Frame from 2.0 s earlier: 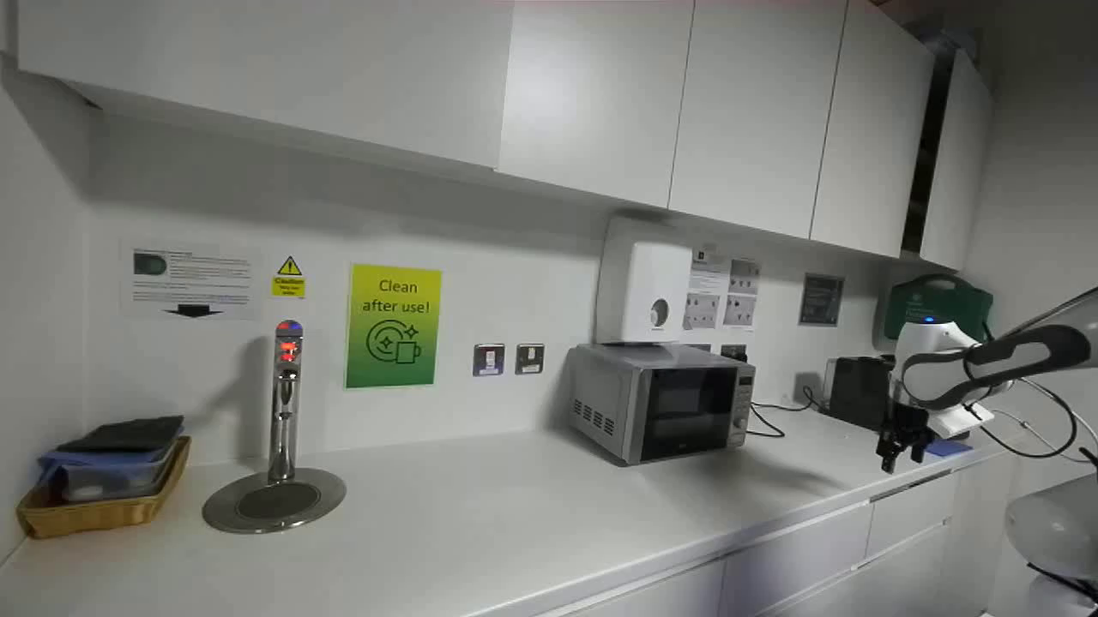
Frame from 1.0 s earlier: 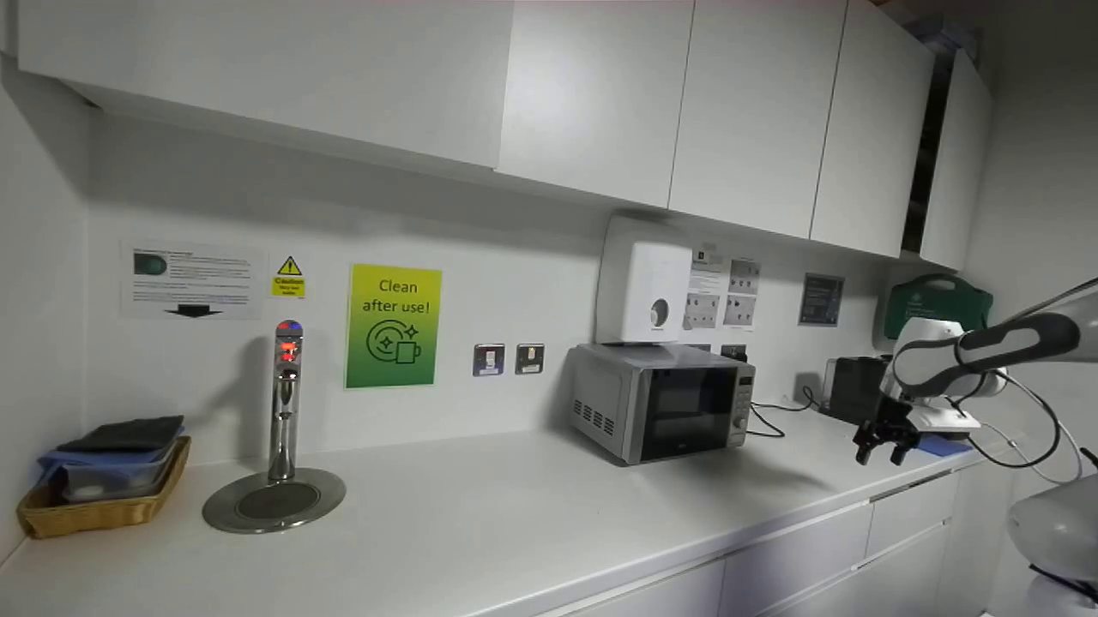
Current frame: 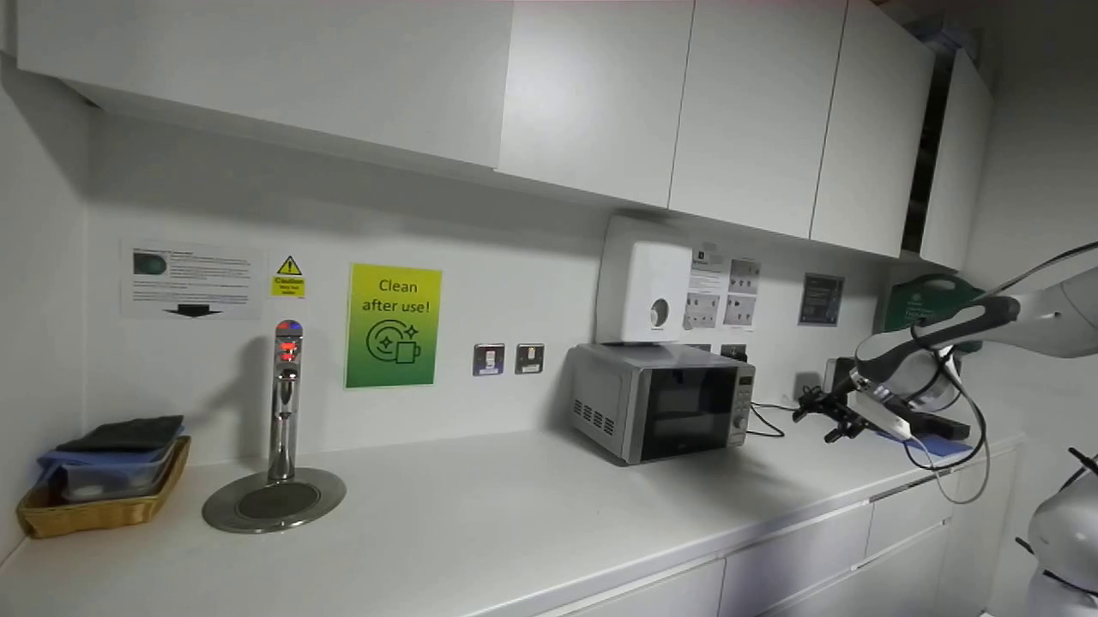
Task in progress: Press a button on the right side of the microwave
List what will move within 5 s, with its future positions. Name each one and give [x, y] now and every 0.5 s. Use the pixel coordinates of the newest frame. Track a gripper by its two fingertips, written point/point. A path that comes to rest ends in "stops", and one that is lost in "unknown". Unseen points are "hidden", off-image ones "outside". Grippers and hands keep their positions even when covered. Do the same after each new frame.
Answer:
gripper: [825, 439]/[795, 421] [810, 426]/[784, 402] [808, 424]/[786, 400] [796, 421]/[787, 412] [784, 412]/[784, 412] [778, 413]/[777, 412] [773, 397]/[773, 397] [768, 400]/[768, 400] [765, 405]/[765, 404] [761, 410]/[761, 409] [758, 410]/[758, 410]

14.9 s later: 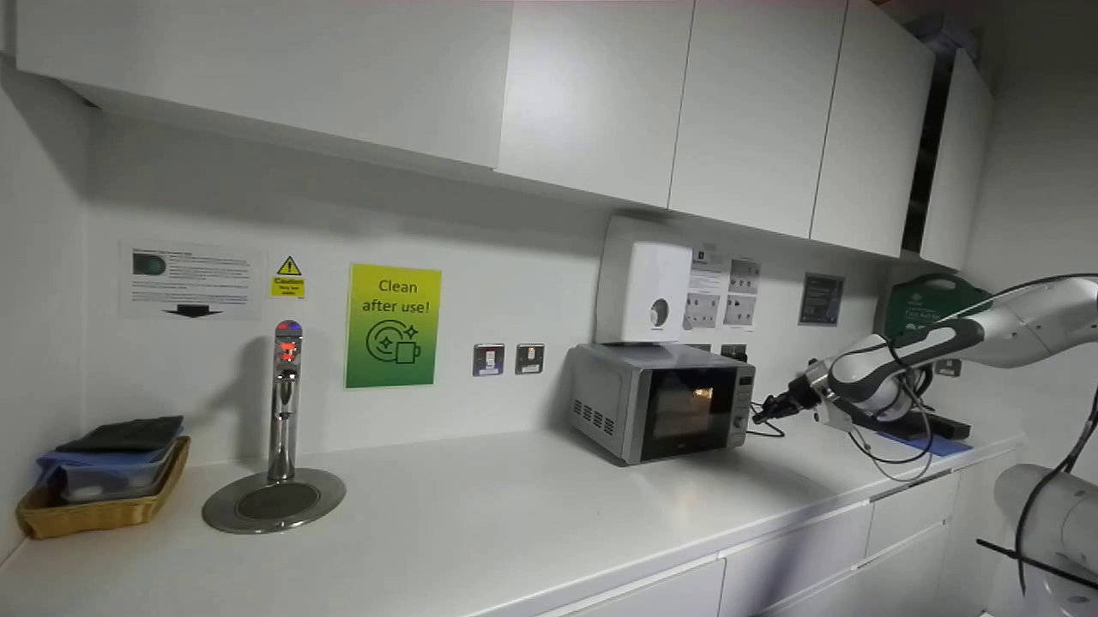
gripper: [754, 421]/[754, 421] [760, 418]/[760, 418] [774, 425]/[774, 425] [798, 431]/[798, 431] [816, 428]/[815, 429] [826, 423]/[826, 423] [826, 413]/[826, 413] [824, 410]/[820, 409] [830, 407]/[814, 406] [832, 405]/[811, 403] [827, 411]/[805, 406]

